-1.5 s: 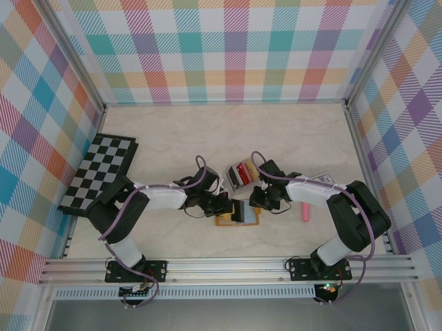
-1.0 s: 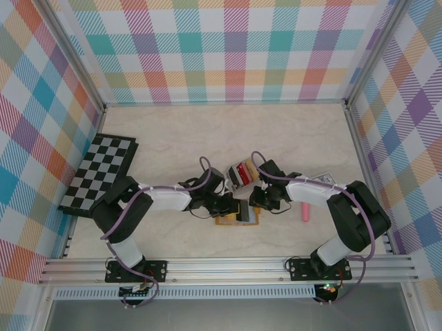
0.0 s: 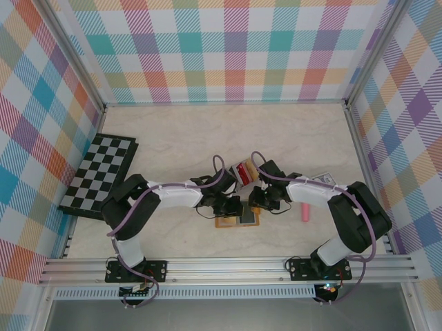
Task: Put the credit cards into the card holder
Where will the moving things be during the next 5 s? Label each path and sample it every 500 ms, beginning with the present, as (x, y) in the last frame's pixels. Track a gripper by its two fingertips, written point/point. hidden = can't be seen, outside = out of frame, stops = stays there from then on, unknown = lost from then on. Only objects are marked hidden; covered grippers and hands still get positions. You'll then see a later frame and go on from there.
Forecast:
robot's left gripper: (240, 215)/(241, 215) (236, 213)/(239, 213) (229, 206)/(235, 205) (212, 195)/(219, 194) (205, 191)/(212, 188) (220, 177)/(229, 172) (224, 178)/(229, 174) (226, 175)/(229, 174) stops
robot's right gripper: (251, 205)/(257, 206) (261, 208)/(269, 209) (261, 209)/(275, 211) (251, 213)/(260, 214) (247, 202)/(258, 201) (249, 166)/(257, 165) (251, 163)/(260, 161) (250, 165)/(260, 163) (253, 165)/(262, 162) (254, 164)/(260, 162) (255, 162)/(257, 161)

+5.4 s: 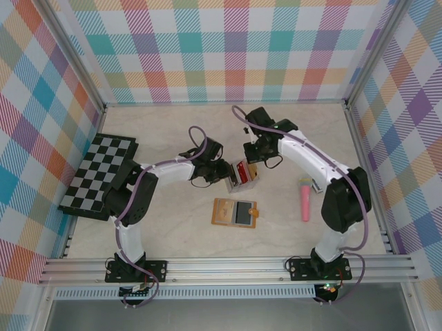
gold credit card: (251, 169) (250, 162) (249, 158) (250, 160) (251, 161) (245, 190) (250, 210) (257, 212) stops
robot's left gripper: (225, 175)/(230, 173) (223, 166)/(234, 160) (242, 158)/(244, 156) (244, 153)/(244, 153) (245, 153)/(245, 152) (214, 184)/(225, 180) (210, 208)/(222, 205) (211, 210)/(220, 209) stops
robot's right gripper: (253, 157)/(253, 157) (256, 163)/(256, 164) (252, 152)/(252, 153) (253, 151)/(253, 152) (251, 153)/(252, 154) (246, 193)/(247, 193) (250, 210)/(251, 210) (258, 210)/(259, 211) (261, 213)/(263, 214) (257, 211)/(259, 211) (258, 210)/(259, 211)

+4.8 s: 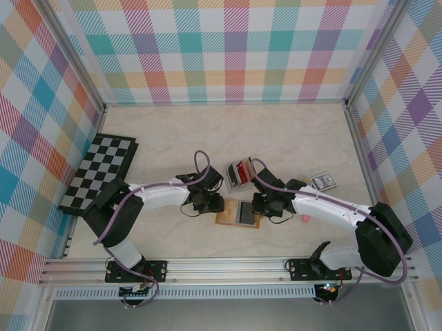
black credit card: (247, 213) (247, 213) (247, 213) (246, 213) (243, 211) (240, 210) (234, 210) (229, 210) (229, 211) stops
gold credit card: (258, 212) (258, 212) (258, 212) (256, 211) (254, 207) (249, 204) (243, 203) (243, 203) (244, 202) (244, 202) (241, 207)
robot's right gripper: (257, 210)/(259, 210) (258, 210)/(259, 210) (259, 210)/(260, 210) (257, 209)/(257, 209) (256, 207)/(258, 208) (250, 203)/(251, 204) (240, 202)/(241, 203) (243, 203)/(244, 204) (257, 196)/(258, 196) (246, 210)/(247, 210) (242, 210)/(242, 210)

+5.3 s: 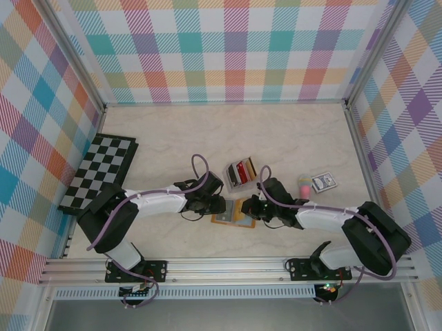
gold credit card: (240, 210) (239, 210) (239, 210) (239, 210) (236, 209) (234, 209) (235, 210) (231, 210) stops
robot's right gripper: (241, 209)/(241, 210) (239, 210)/(240, 210) (240, 209)/(241, 209) (240, 208)/(240, 208) (237, 209)/(237, 210) (234, 209)/(235, 210) (235, 211)/(236, 212) (229, 210)/(230, 210) (233, 211)/(235, 212) (234, 209)/(234, 209) (231, 208)/(231, 208)

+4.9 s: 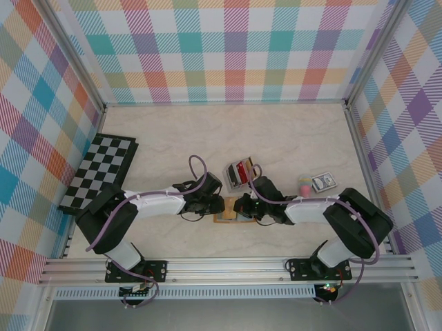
robot's left gripper: (215, 209)/(221, 208) (215, 208)/(221, 207) (215, 208)/(221, 207) (216, 206)/(220, 206) (214, 205)/(223, 204) (214, 205)/(223, 202) (216, 205)/(223, 202) (216, 205)/(223, 202) (217, 205)/(225, 202) (227, 197)/(233, 194) (244, 199)/(251, 196)
robot's right gripper: (233, 209)/(233, 209) (230, 208)/(233, 210) (234, 206)/(237, 207) (232, 205)/(234, 206) (242, 203)/(247, 204) (237, 201)/(240, 201) (232, 205)/(234, 205) (247, 199)/(262, 200) (254, 206)/(260, 206) (253, 207)/(257, 207) (258, 204)/(265, 206)

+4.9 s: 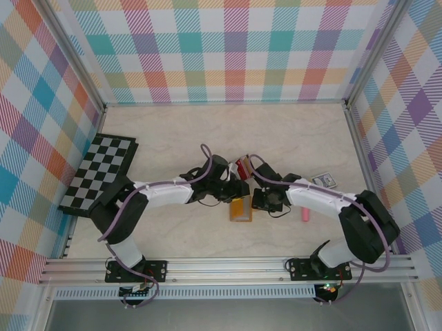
robot's left gripper: (244, 196)/(250, 194) (242, 201)/(249, 198) (230, 194)/(238, 192) (223, 203)/(229, 202) (230, 208)/(237, 207) stops
robot's right gripper: (256, 205)/(263, 206) (262, 207)/(266, 208) (261, 205)/(261, 205) (261, 205)/(261, 205) (255, 200)/(256, 201) (252, 200)/(263, 202) (253, 204)/(259, 204) (258, 204)/(258, 204) (247, 204)/(247, 204) stops

